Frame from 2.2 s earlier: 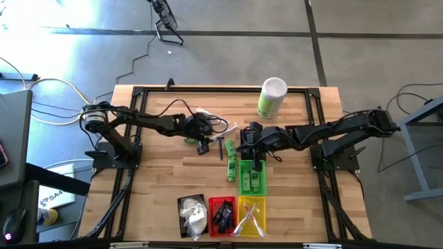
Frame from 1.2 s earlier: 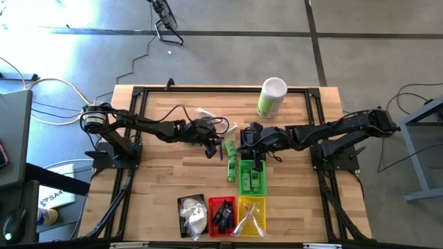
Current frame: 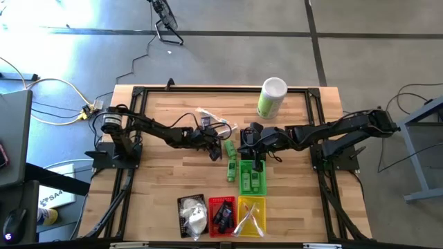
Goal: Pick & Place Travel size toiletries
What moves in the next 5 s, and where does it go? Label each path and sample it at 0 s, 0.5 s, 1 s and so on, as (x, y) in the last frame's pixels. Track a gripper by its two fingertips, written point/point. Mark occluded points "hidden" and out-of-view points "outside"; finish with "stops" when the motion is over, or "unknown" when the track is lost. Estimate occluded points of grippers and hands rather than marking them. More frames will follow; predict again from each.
blue disposable razor: (221, 148) hidden hidden hidden hidden hidden hidden (219, 129) (222, 122) (221, 125) (223, 126)
robot's left gripper: (216, 141)/(219, 145) (211, 140)/(214, 145) (207, 136)/(210, 141) (205, 140)/(208, 145) (205, 142)/(208, 147) (205, 143)/(207, 147) (206, 144)/(207, 145) (211, 131)/(212, 132) (222, 123)/(222, 125) (222, 128)/(222, 130) (222, 129)/(222, 131)
robot's right gripper: (238, 151)/(238, 150) (238, 151)/(238, 150) (238, 151)/(238, 150) (238, 151)/(238, 150) (238, 151)/(238, 150) (238, 151)/(238, 150) (238, 151)/(238, 150) (242, 149)/(242, 148) (240, 147)/(240, 146) (235, 141)/(235, 140) (226, 137)/(227, 130)

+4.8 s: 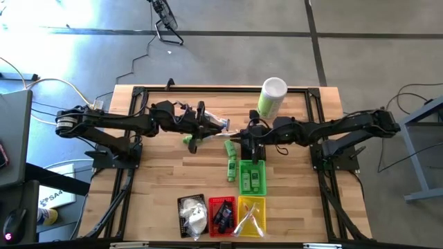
blue disposable razor: (221, 126) (225, 127) (226, 128) (227, 129) (227, 129) (228, 129) (232, 130) hidden hidden hidden hidden
robot's right gripper: (231, 139)/(231, 137) (220, 138)/(221, 129) (219, 137)/(220, 129) (219, 134)/(219, 132) (219, 134)/(219, 132) (219, 134)/(219, 132) (230, 132)/(230, 130) (244, 141)/(244, 139) (251, 144)/(252, 143) (252, 146)/(253, 145) (252, 148)/(253, 147)

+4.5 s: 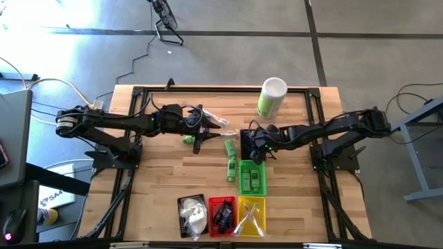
robot's left gripper: (221, 128)/(221, 134) (221, 128)/(221, 134) (221, 128)/(221, 134) (221, 128)/(221, 134) (220, 129)/(220, 135) (210, 130)/(211, 136) (209, 130)/(210, 138) (199, 132)/(201, 142) (191, 128)/(194, 137) (188, 135)/(190, 144) (189, 136)/(191, 145)
robot's right gripper: (252, 146)/(253, 145) (252, 148)/(253, 147) (252, 148)/(254, 145) (251, 147)/(253, 144) (243, 139)/(244, 137) stops

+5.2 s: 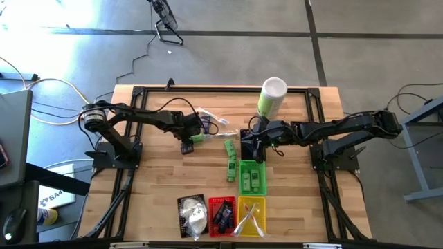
small green toiletry bottle: (194, 139) (194, 139) (194, 139) (197, 131) (203, 129) (213, 134) (218, 137) (218, 137) (218, 137) (219, 137) (222, 138)
robot's left gripper: (189, 137)/(191, 145) (190, 137)/(191, 144) (190, 137)/(191, 144) (193, 130)/(194, 138) (208, 118)/(209, 126) (219, 132)/(218, 141) (220, 134)/(220, 143) (220, 135)/(220, 143) (220, 135)/(220, 143) (220, 136)/(220, 145) (225, 137)/(224, 145)
robot's right gripper: (242, 141)/(242, 140) (242, 141)/(242, 140) (242, 142)/(242, 140) (244, 145)/(244, 144) (245, 142)/(245, 141) (245, 142)/(245, 141) (238, 142)/(238, 140) (235, 140)/(236, 130) (223, 146)/(225, 132) (219, 146)/(219, 133) (219, 146)/(219, 133)

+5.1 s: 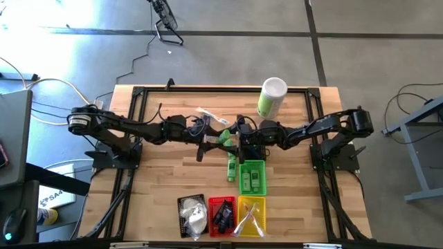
small green toiletry bottle: (223, 138) (223, 138) (223, 138) (223, 138) (224, 138) (231, 145) (242, 157) (252, 168) (252, 173) (251, 177) (251, 177)
robot's right gripper: (219, 146)/(219, 133) (219, 145)/(219, 135) (219, 144)/(219, 136) (219, 144)/(219, 136) (219, 144)/(219, 136) (225, 144)/(225, 136) (241, 164)/(241, 158) (249, 176)/(252, 171) (249, 179)/(253, 174) (250, 180)/(253, 173) (251, 162)/(251, 156)

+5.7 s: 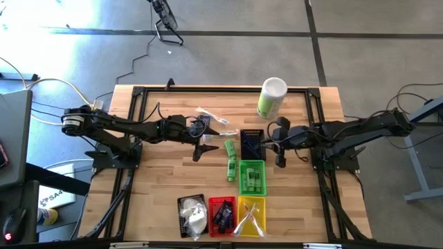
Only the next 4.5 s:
robot's left gripper: (220, 135)/(219, 148) (221, 136)/(220, 149) (220, 135)/(221, 147) (220, 133)/(221, 144) (226, 135)/(228, 142) (232, 140)/(232, 142) (230, 143)/(230, 143) (228, 143)/(228, 143) (221, 141)/(221, 141) (228, 138)/(228, 138)
robot's right gripper: (261, 145)/(261, 143) (256, 144)/(256, 143) (262, 145)/(262, 145) (269, 142)/(269, 142) (270, 139)/(270, 139) stops

